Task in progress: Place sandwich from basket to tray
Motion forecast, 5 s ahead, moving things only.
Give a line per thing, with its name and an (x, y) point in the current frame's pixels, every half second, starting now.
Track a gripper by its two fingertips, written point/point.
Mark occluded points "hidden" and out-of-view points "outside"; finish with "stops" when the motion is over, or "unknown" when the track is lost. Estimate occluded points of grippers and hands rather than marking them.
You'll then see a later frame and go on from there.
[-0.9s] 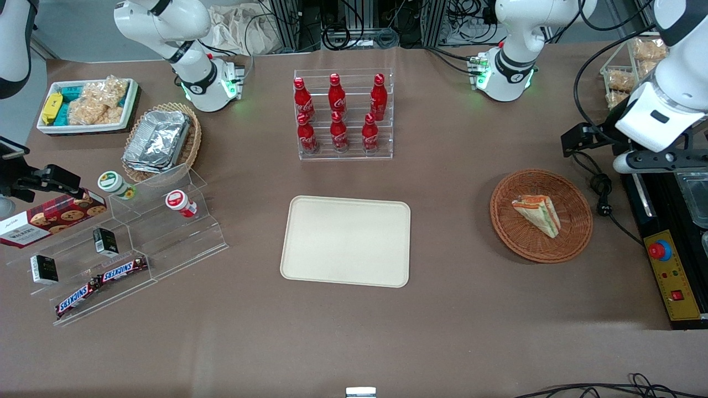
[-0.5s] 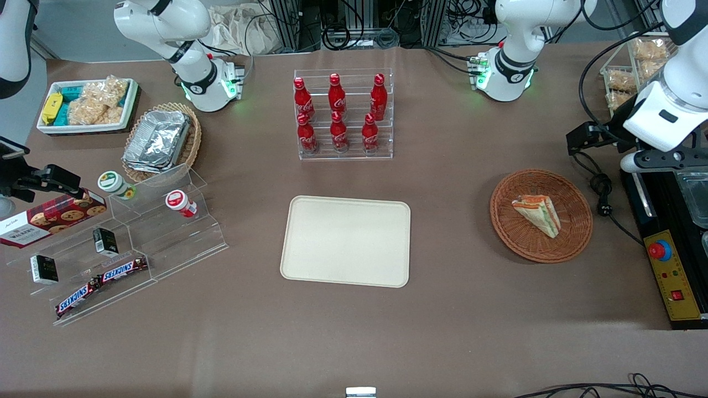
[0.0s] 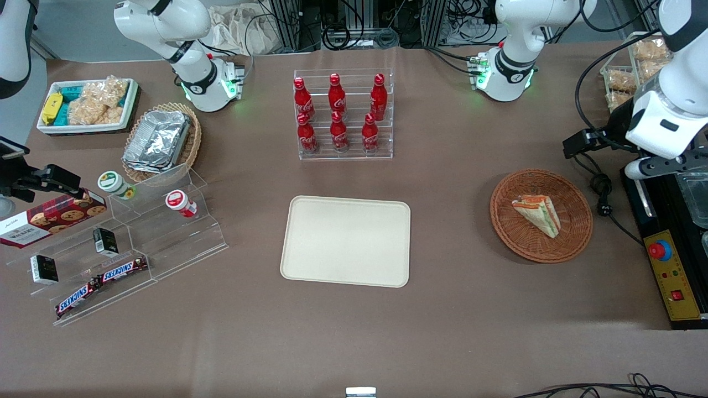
gripper: (568, 162)/(609, 152) (560, 183)/(593, 167) (548, 195)/(575, 177) (543, 199)/(566, 180) (535, 207)/(554, 186) (530, 212)/(547, 191) (532, 216)/(548, 195) (531, 216)/(543, 199) (539, 213)/(543, 208) (557, 203)/(561, 199) (563, 194)/(568, 191)

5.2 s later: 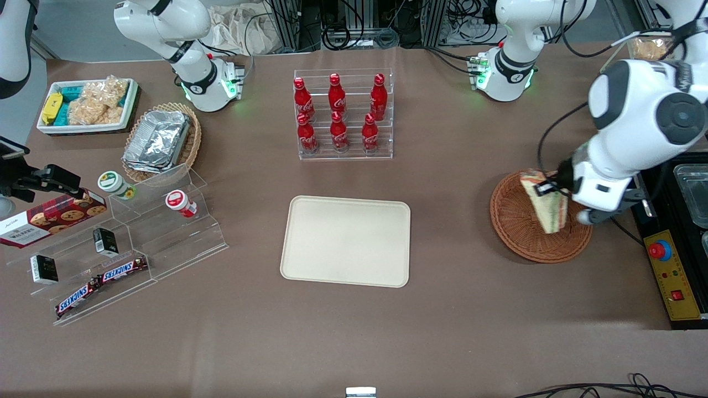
triangular sandwich: (547, 201) (487, 205) (437, 213) (404, 226) (393, 238) stops
gripper: (538, 195)/(544, 192) (481, 189)/(487, 188) (431, 196)/(437, 196) (399, 208)/(405, 209) (390, 229)/(395, 229) (390, 232)/(396, 232) (382, 231)/(404, 232) (391, 245)/(424, 241) (431, 239)/(467, 230) (506, 212)/(545, 205) (557, 177)/(599, 169)

